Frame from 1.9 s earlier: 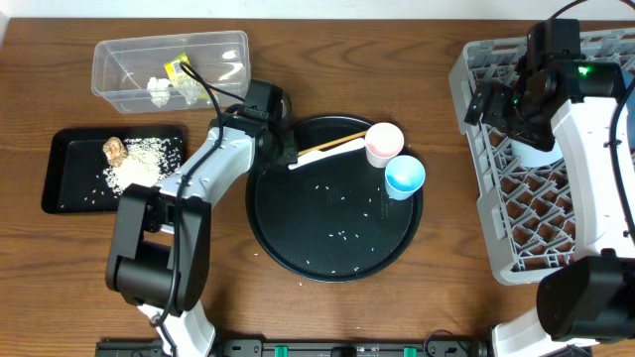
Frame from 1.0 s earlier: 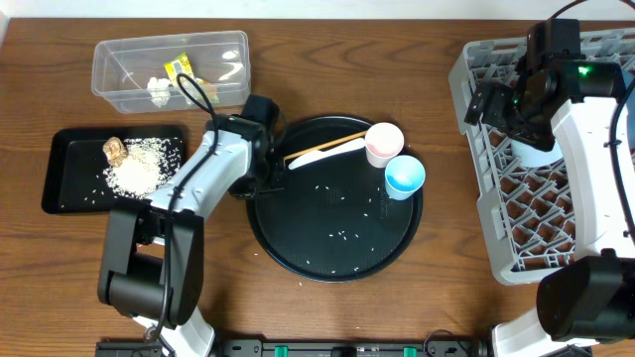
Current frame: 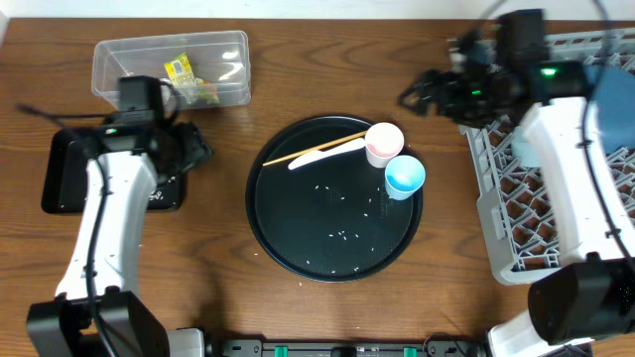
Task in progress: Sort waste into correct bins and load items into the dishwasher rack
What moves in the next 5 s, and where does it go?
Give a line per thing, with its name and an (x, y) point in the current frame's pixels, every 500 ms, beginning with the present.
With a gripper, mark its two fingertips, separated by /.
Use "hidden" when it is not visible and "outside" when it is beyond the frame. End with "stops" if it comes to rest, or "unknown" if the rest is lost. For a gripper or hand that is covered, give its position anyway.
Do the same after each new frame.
left gripper: (195, 165)/(205, 150) (185, 166)/(195, 151) (175, 168)/(186, 153) stops
right gripper: (409, 112)/(401, 97) (352, 124)/(349, 103) (296, 137)/(297, 110) (279, 144)/(282, 116) (292, 151)/(291, 126) (306, 158)/(300, 136) (314, 163)/(306, 142) stops

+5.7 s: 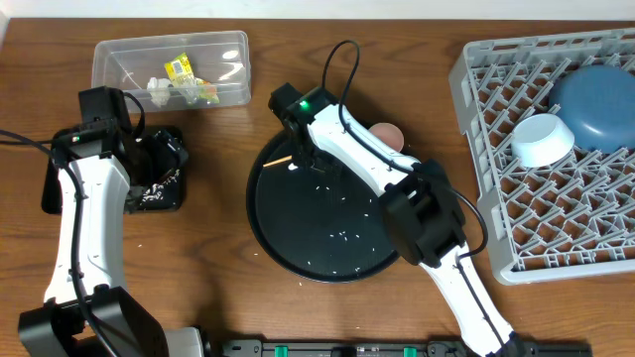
wooden chopstick: (317, 150) (319, 145) (321, 141) (322, 138) (322, 138) (322, 138) (322, 139) (322, 141) (323, 145) (324, 151) (324, 155)
white plastic knife: (326, 154) (329, 146) (331, 138) (332, 133) (332, 133) (332, 133) hidden hidden hidden hidden hidden
right gripper: (309, 160)/(305, 150) (312, 154)/(310, 144) (316, 147)/(315, 138) (320, 144)/(318, 132) (323, 144)/(318, 127) (325, 145)/(319, 122) (323, 147)/(317, 126) (321, 150)/(315, 131) (318, 155)/(312, 139) (314, 160)/(310, 148) (313, 162)/(310, 154)

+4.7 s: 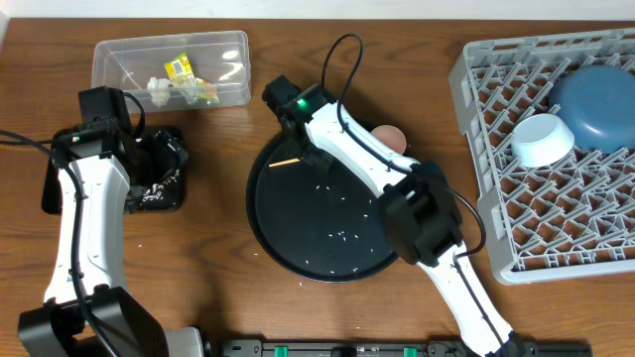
wooden chopstick: (324, 154) (324, 156) (321, 157) (320, 157) (315, 144) (374, 111) (439, 92) (492, 100) (507, 119) (491, 146) (492, 148)
white plastic knife: hidden hidden (320, 131) (316, 134) (303, 150) stops
pink cup: (386, 147) (386, 147) (377, 135) (372, 127) (357, 122) stops
blue cup: hidden hidden (402, 162) (403, 147) (393, 133) stops
round black tray: (334, 197) (334, 197) (335, 193) (344, 191) (347, 192) stops
right gripper: (313, 162)/(309, 152) (314, 163)/(311, 155) (316, 164)/(312, 159) (318, 164)/(313, 159) (316, 147)/(312, 145) (377, 115)/(371, 114) (442, 95)/(436, 95) (495, 102)/(489, 102) (511, 116)/(504, 116) (499, 128)/(486, 125) (498, 100)/(480, 96)

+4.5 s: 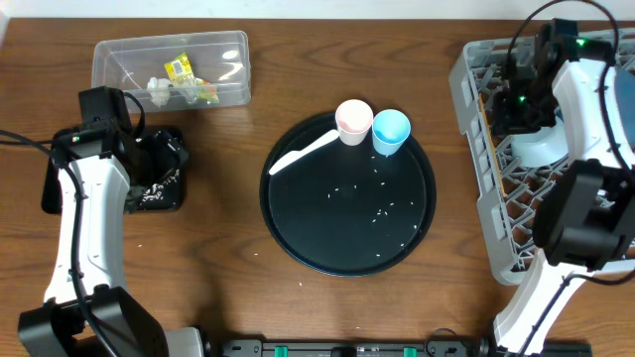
white plastic knife: (303, 152) (303, 152) (303, 152) (303, 152) (303, 152) (303, 152) hidden hidden hidden (325, 142) (325, 142)
pink cup: (353, 121) (353, 121) (353, 121) (353, 121) (353, 121) (353, 122) (352, 128) (350, 134) (346, 138) (347, 148) (347, 149)
blue cup: (390, 131) (390, 131) (390, 131) (390, 131) (390, 131) (392, 133) (400, 145) (408, 157) (416, 155) stops
right gripper: (499, 128)/(486, 125) (498, 100)/(480, 96) (390, 89)/(366, 80) (352, 111)/(331, 98) (326, 139)/(307, 122) (305, 161)/(289, 142) (306, 162)/(291, 145) (308, 164)/(294, 147) (313, 159)/(303, 145) (329, 147)/(323, 136) (329, 147)/(323, 136)

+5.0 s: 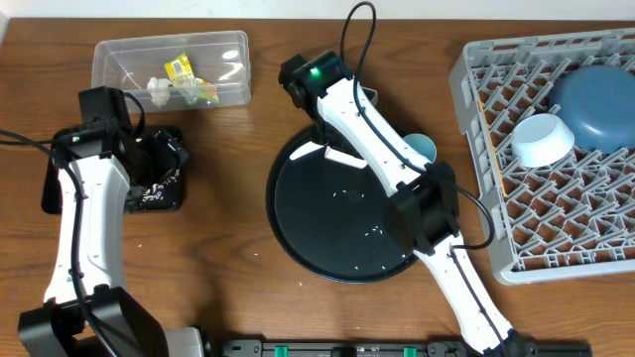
white plastic knife: (325, 142) (322, 141) (297, 161) (295, 166) stops
pink cup: (347, 149) (347, 150) (329, 157) (329, 167) (323, 176) (320, 180) (322, 179) stops
blue cup: (416, 155) (414, 153) (384, 127) (378, 124) hidden hidden hidden (377, 124) stops
left gripper: (172, 169)/(182, 154) (172, 169)/(182, 154) (172, 169)/(182, 154) (172, 169)/(182, 154) (172, 169)/(182, 154) (172, 169)/(182, 154) (172, 169)/(182, 154) (172, 169)/(182, 154) (184, 167)/(197, 153) (259, 182)/(283, 175) (297, 186)/(326, 183)
right gripper: (329, 147)/(323, 136) (329, 146)/(323, 136) (332, 145)/(319, 138) (336, 146)/(318, 142) (339, 144)/(316, 141) (357, 133)/(332, 130) (400, 107)/(375, 105) (447, 97)/(422, 96) (491, 149)/(468, 147) (490, 170)/(466, 166) (488, 180)/(463, 177)

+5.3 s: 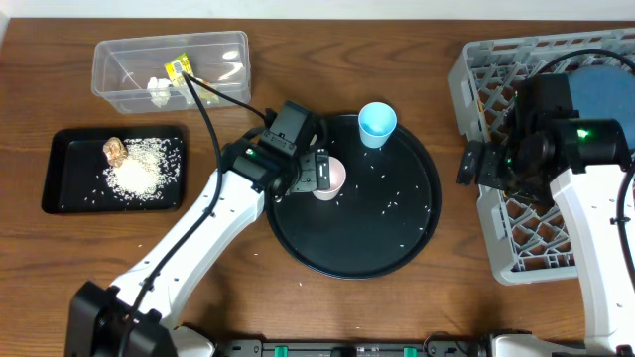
pink cup: (325, 178) (325, 178) (324, 179) (321, 180) (340, 160) (345, 148) (367, 127) (384, 113) (397, 105) (406, 101) (406, 99)
left gripper: (294, 181)/(321, 179) (298, 182)/(323, 180) (302, 183)/(318, 181) (305, 184)/(313, 182) (318, 168)/(323, 163) (322, 160)/(323, 153) (345, 138)/(346, 130) (361, 125)/(362, 115) (373, 117)/(374, 104) (382, 115)/(382, 96) (382, 113)/(382, 94)
right gripper: (487, 180)/(462, 177) (487, 180)/(462, 177) (486, 180)/(461, 177) (485, 180)/(460, 177) (443, 167)/(431, 154) (416, 150)/(416, 141) (417, 130)/(424, 117) (418, 125)/(425, 102) (417, 128)/(422, 91) (413, 125)/(420, 83) (407, 124)/(414, 82)

